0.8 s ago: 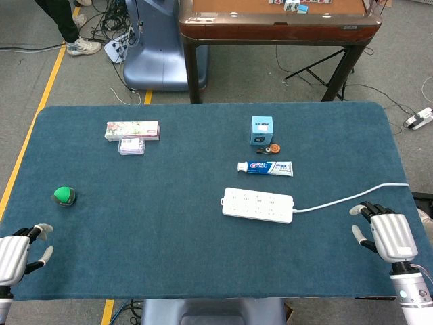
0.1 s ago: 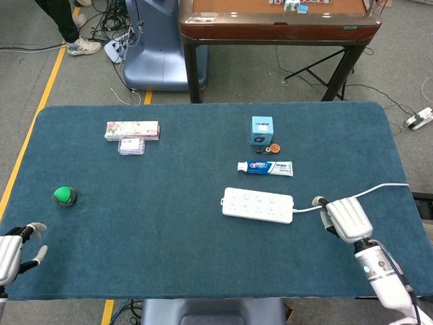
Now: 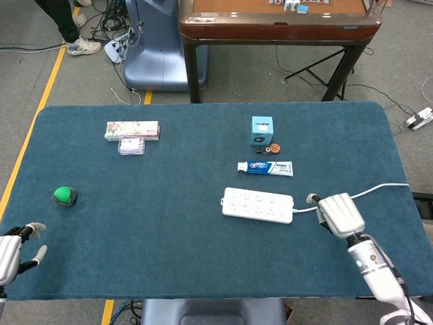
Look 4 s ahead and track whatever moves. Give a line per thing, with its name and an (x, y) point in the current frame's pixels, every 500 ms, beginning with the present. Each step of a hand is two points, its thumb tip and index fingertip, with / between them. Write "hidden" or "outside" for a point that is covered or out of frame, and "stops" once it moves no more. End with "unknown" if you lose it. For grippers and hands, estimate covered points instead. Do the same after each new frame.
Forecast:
right robot hand: (318, 210)/(309, 201) (298, 211)/(289, 198) (291, 212)/(283, 202) (289, 213)/(281, 204) (287, 213)/(280, 205) (289, 213)/(281, 204) (308, 215)/(300, 203) (344, 224)/(340, 204) (365, 231)/(363, 209)

